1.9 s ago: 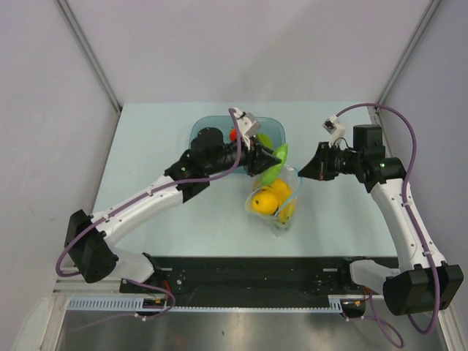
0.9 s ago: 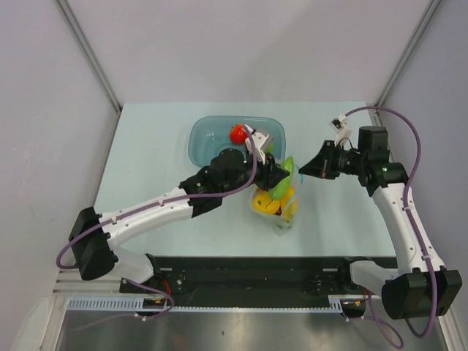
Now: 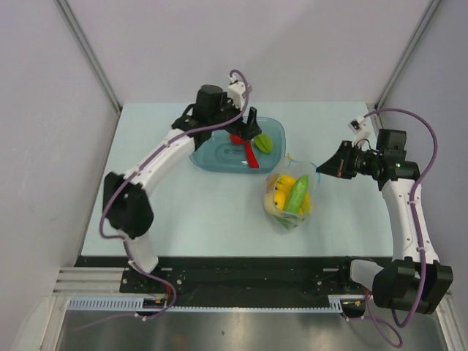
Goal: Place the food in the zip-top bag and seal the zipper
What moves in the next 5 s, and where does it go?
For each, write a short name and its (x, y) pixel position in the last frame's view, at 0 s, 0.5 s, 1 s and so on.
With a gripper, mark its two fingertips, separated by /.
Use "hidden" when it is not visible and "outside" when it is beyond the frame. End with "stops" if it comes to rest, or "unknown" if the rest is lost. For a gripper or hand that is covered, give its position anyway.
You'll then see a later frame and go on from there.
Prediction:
green cucumber: (296, 195) (296, 197) (295, 197) (294, 196) (294, 196) (293, 196) (294, 197) (292, 199) (290, 201) (288, 209) (287, 205)
red chili pepper: (250, 152) (248, 153) (244, 154) (243, 125) (274, 142) (299, 178) (282, 198) (275, 200) (275, 201) (272, 210) (273, 215)
clear zip-top bag: (290, 192) (289, 193) (288, 194) (286, 193) (286, 193) (286, 194) (287, 195) (286, 195) (285, 197) (282, 213) (282, 216)
round yellow fruit: (276, 200) (278, 205) (279, 208) (278, 206) (278, 206) (277, 206) (277, 207) (277, 208) (277, 209) (273, 221) (275, 223)
yellow banana bunch: (294, 193) (295, 194) (296, 195) (294, 193) (294, 193) (294, 194) (295, 195) (294, 195) (293, 196) (291, 212) (293, 214)
green star fruit: (263, 143) (263, 144) (263, 145) (264, 154) hidden hidden (264, 154) stops
left gripper: (261, 132)/(246, 137) (256, 143)/(245, 146) (247, 155)/(240, 156) (249, 128)/(244, 125) (272, 145)/(273, 137) (288, 178)/(295, 167) (271, 193)/(282, 183) (269, 189)/(278, 180) (270, 199)/(277, 191) (267, 205)/(275, 197) (268, 205)/(274, 196)
right gripper: (316, 169)/(317, 172) (308, 170)/(310, 172) (299, 170)/(301, 172) (297, 166)/(298, 168) (297, 165)/(298, 167) (296, 165)/(298, 167) (294, 167)/(295, 169) (294, 167)/(295, 169) (291, 170)/(293, 172) (285, 180)/(287, 182) (276, 181)/(279, 183)

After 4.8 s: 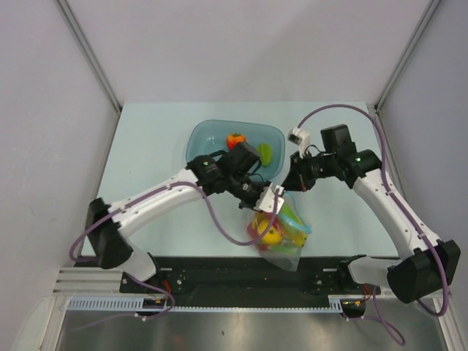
green cucumber: (288, 216) (287, 193) (281, 202) (279, 200) (277, 201) (277, 200) (278, 199) (279, 200) (279, 203) stops
red chili pepper: (271, 222) (276, 208) (274, 217) (271, 215) stops
clear zip-top bag: (279, 230) (285, 201) (286, 212) stops
round yellow fruit: (270, 233) (279, 213) (279, 222) stops
yellow banana bunch: (291, 230) (295, 198) (293, 210) (294, 211) (294, 213) (296, 213) (297, 212) (296, 212) (296, 214) stops
left gripper: (267, 207)/(274, 199) (269, 203)/(274, 194) (261, 205)/(265, 186) (241, 206)/(236, 179) (247, 197)/(245, 186) (251, 193)/(250, 190) (252, 194)/(250, 189) (250, 199)/(247, 187) (251, 199)/(248, 183) (255, 195)/(253, 190) (256, 195)/(254, 191)
right gripper: (281, 186)/(283, 189) (272, 176)/(274, 178) (274, 178)/(276, 181) (272, 179)/(274, 181) (274, 179)/(276, 181) (266, 182)/(279, 185) (256, 186)/(280, 191) (260, 191)/(270, 195) (263, 194)/(266, 197) (263, 194)/(265, 197) (256, 190)/(262, 194)

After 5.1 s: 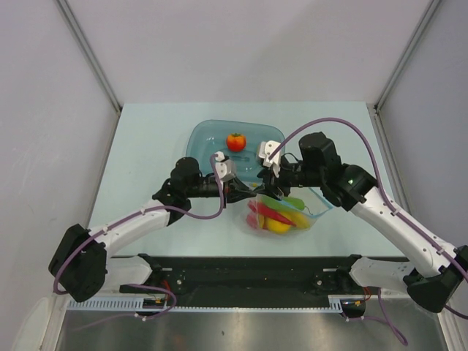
green cucumber: (283, 203) (283, 204) (280, 207) (283, 208) (284, 206) (283, 204) (284, 200) (298, 199) (294, 201) (287, 202) (280, 197)
red chili pepper: (271, 213) (270, 214) (266, 216) (263, 214) (263, 212) (261, 209) (261, 204) (272, 199) (268, 202) (261, 205) (254, 203)
clear zip-top bag: (286, 209) (285, 209) (282, 211) (280, 212) (280, 211) (277, 209) (276, 205) (290, 202) (287, 204) (283, 206) (276, 206)
round yellow fruit: (278, 222) (277, 223) (271, 224) (271, 224) (273, 223) (271, 220) (272, 216) (284, 212) (281, 213) (276, 214) (272, 213)
yellow banana bunch: (294, 216) (293, 217) (287, 218) (282, 216) (282, 214) (279, 211) (278, 207) (291, 206) (291, 207) (292, 210) (288, 209)
left gripper: (257, 195)/(254, 192) (256, 195)/(254, 193) (254, 197)/(252, 194) (256, 195)/(254, 182) (256, 193)/(254, 188) (251, 190)/(249, 188) (245, 185)/(243, 183) (242, 182)/(240, 173) (260, 193)/(257, 175) (270, 197)/(269, 190) (263, 193)/(262, 188)
right gripper: (254, 189)/(261, 194) (251, 188)/(256, 192) (255, 190)/(258, 193) (257, 189)/(259, 192) (255, 189)/(258, 192) (262, 189)/(265, 192) (279, 189)/(282, 192) (298, 190)/(301, 193) (289, 192)/(292, 195) (281, 193)/(284, 196) (294, 193)/(297, 196)

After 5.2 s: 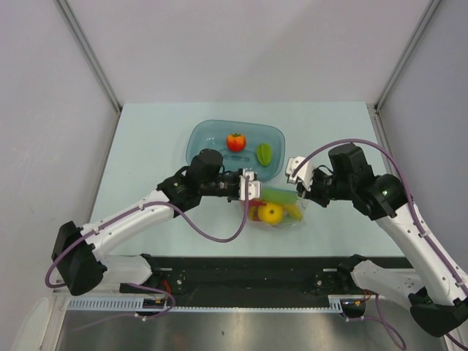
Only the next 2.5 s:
green cucumber: (278, 195) (256, 194) (195, 168) (147, 114) (157, 160) (161, 185)
red chili pepper: (252, 203) (229, 203) (170, 183) (130, 135) (132, 149) (132, 163)
clear zip-top bag: (273, 206) (253, 203) (194, 181) (148, 127) (151, 153) (154, 173)
round yellow fruit: (271, 213) (248, 210) (191, 187) (152, 133) (148, 152) (151, 167)
yellow banana bunch: (287, 209) (265, 206) (207, 180) (164, 123) (161, 146) (164, 165)
left gripper: (260, 192)/(260, 187) (238, 189)/(237, 185) (175, 169)/(174, 164) (135, 112)/(133, 107) (149, 169)/(150, 165) (145, 213)/(160, 198)
right gripper: (298, 193)/(301, 196) (299, 196)/(304, 200) (290, 202)/(311, 212) (287, 200)/(307, 211) (289, 204)/(309, 213) (286, 203)/(305, 212)

